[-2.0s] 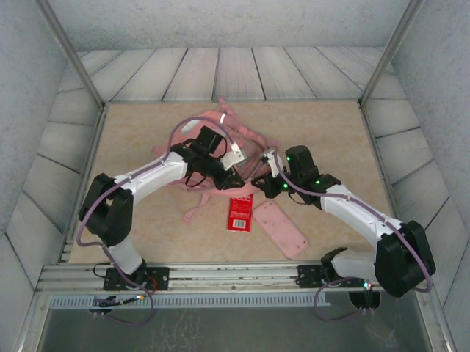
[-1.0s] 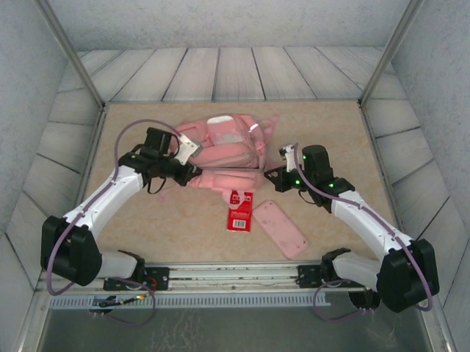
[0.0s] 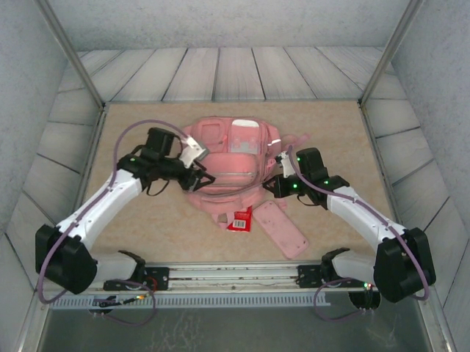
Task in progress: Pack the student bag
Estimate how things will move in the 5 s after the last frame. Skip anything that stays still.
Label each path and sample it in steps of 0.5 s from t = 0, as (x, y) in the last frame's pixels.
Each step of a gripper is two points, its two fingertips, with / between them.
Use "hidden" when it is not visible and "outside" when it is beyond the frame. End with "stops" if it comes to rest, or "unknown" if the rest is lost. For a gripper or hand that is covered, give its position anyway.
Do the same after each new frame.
pink backpack: (230, 164) (230, 164) (230, 163) (229, 158) (228, 159) (227, 159) (225, 161) (225, 161) (232, 159) (237, 156) (237, 155)
robot's left gripper: (206, 170)/(214, 179) (247, 175)/(252, 182) (257, 187)/(257, 188) (228, 175)/(229, 176) (207, 173)/(207, 173) (198, 189)/(199, 189) (186, 186)/(199, 186) (189, 181)/(200, 179) (201, 171)/(202, 171) (200, 152)/(211, 150) (196, 168)/(209, 169)
robot's right gripper: (268, 181)/(268, 180) (267, 179)/(268, 179) (268, 177)/(269, 177) (279, 168)/(280, 168) (275, 169)/(276, 169) (275, 184)/(279, 184) (275, 154)/(288, 155) (276, 151)/(285, 152) (284, 165)/(286, 165) (280, 179)/(288, 182) (282, 172)/(291, 173)

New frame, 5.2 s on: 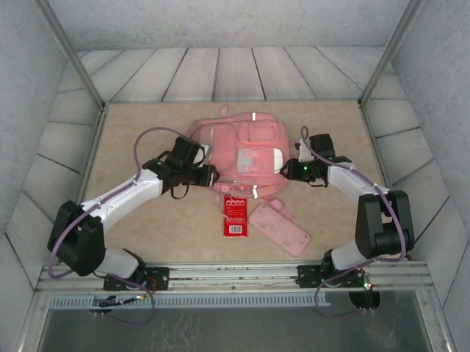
robot's left gripper: (207, 174)/(219, 175) (226, 179)/(238, 181) (233, 181)/(246, 183) (234, 187)/(247, 189) (232, 188)/(242, 189) (234, 187)/(238, 187) (231, 181)/(232, 181) (229, 187)/(230, 188) (225, 200)/(226, 200) (236, 193)/(237, 193) (247, 188)/(247, 188)
robot's right gripper: (285, 169)/(293, 170) (284, 168)/(290, 169) (285, 167)/(291, 168) (285, 167)/(286, 167) (284, 171)/(285, 171) (284, 171)/(285, 171) (285, 168)/(286, 168) (285, 152)/(285, 153) (291, 143)/(291, 143) (288, 153)/(295, 155) (273, 172)/(281, 176)

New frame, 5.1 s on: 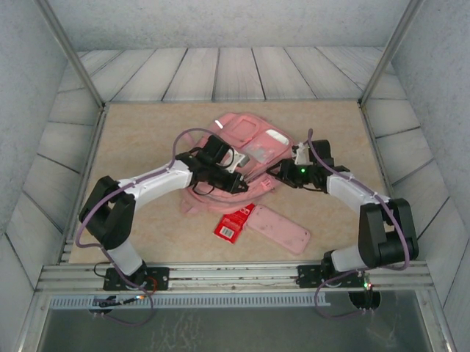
pink backpack: (236, 162) (233, 163) (225, 163) (214, 164) (217, 166) (221, 164) (222, 164) (225, 162) (225, 163) stops
robot's left gripper: (248, 189)/(249, 189) (248, 191)/(249, 192) (221, 187)/(222, 187) (212, 187)/(213, 188) (231, 187)/(232, 187) (252, 183)/(253, 183) (250, 185)/(250, 185) (229, 196)/(229, 196) (210, 194)/(211, 194) (242, 191)/(243, 191) (258, 185)/(258, 185)
robot's right gripper: (270, 169)/(278, 174) (263, 169)/(266, 171) (262, 151)/(263, 151) (249, 143)/(252, 144) (264, 145)/(273, 148) (253, 163)/(262, 167) (254, 167)/(255, 168) (259, 158)/(260, 159) (251, 150)/(252, 151) (250, 144)/(259, 146) (263, 164)/(272, 167)

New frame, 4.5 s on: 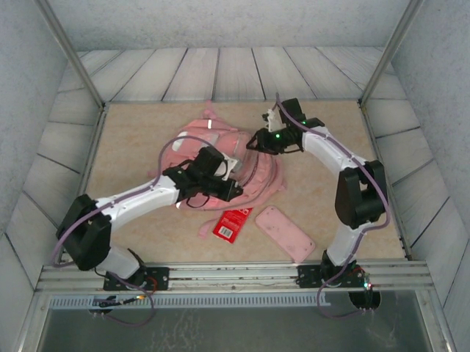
pink backpack: (222, 165) (223, 166) (223, 166) (223, 166) (219, 164) (215, 163) stops
robot's left gripper: (242, 191)/(242, 191) (258, 185)/(258, 185) (258, 185)/(259, 186) (253, 190)/(254, 190) (208, 197)/(209, 197) (204, 194)/(205, 194) (200, 196)/(206, 196) (198, 194)/(214, 196) (185, 179)/(208, 181) (176, 174)/(200, 175) (176, 175)/(200, 177)
robot's right gripper: (250, 144)/(258, 146) (263, 164)/(272, 167) (261, 168)/(268, 171) (260, 168)/(261, 168) (261, 167)/(262, 167) (252, 159)/(253, 159) (256, 158)/(262, 159) (263, 183)/(287, 180) (263, 220)/(288, 213) (269, 226)/(294, 217) (268, 226)/(292, 216)

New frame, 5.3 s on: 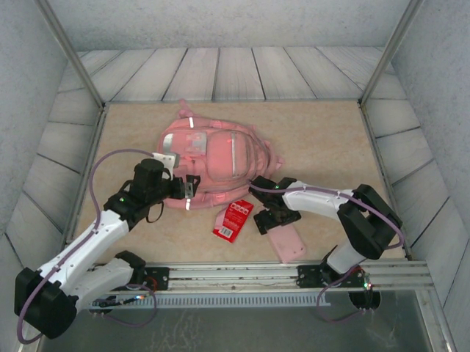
pink pencil case: (282, 233) (278, 221) (253, 177) (245, 172) (243, 167) (242, 165) (237, 159) (242, 153) (246, 149) (249, 147) (272, 144)
robot's left gripper: (176, 176)/(199, 178) (192, 179)/(210, 183) (222, 196)/(235, 205) (233, 183)/(243, 188) (237, 183)/(243, 186) (235, 182)/(240, 184) (227, 176)/(231, 177) (232, 170)/(234, 172) (236, 167)/(236, 169) (237, 167)/(237, 169) (227, 161)/(236, 164)
robot's right gripper: (266, 224)/(289, 214) (264, 207)/(288, 200) (240, 162)/(266, 159) (232, 154)/(257, 153) (234, 150)/(259, 150) (231, 149)/(258, 148) (251, 156)/(273, 153) (253, 156)/(257, 152) (256, 149)/(256, 146) (256, 147)/(256, 145) (280, 137)/(282, 138)

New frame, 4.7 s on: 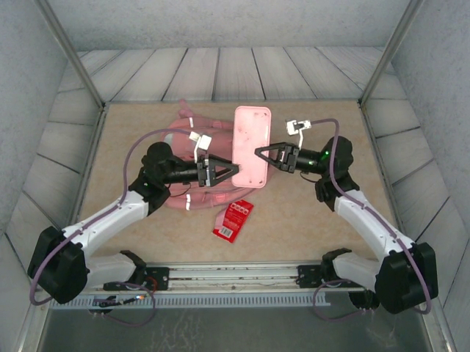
pink backpack: (214, 163) (214, 163) (214, 163) (214, 163) (215, 164) (216, 166) (221, 167) (228, 168) (231, 168) (229, 170) (227, 172)
pink pencil case: (251, 147) (286, 142) (296, 159) (298, 165) (290, 166) (267, 167) hidden hidden hidden hidden hidden
robot's left gripper: (235, 165)/(236, 169) (222, 160)/(235, 161) (247, 153)/(262, 158) (251, 159)/(258, 162) (248, 160)/(249, 161) (224, 132)/(225, 132) (230, 134)/(230, 134) (232, 125)/(233, 125) (232, 121)/(233, 121) (226, 125)/(226, 125) (229, 131)/(229, 131)
robot's right gripper: (260, 145)/(260, 144) (292, 141)/(295, 142) (302, 156)/(307, 159) (304, 162)/(309, 164) (305, 165)/(310, 167) (279, 165)/(283, 167) (249, 151)/(252, 155) (223, 151)/(226, 155) (205, 153)/(208, 157) (211, 152)/(222, 160) (245, 159)/(260, 163)

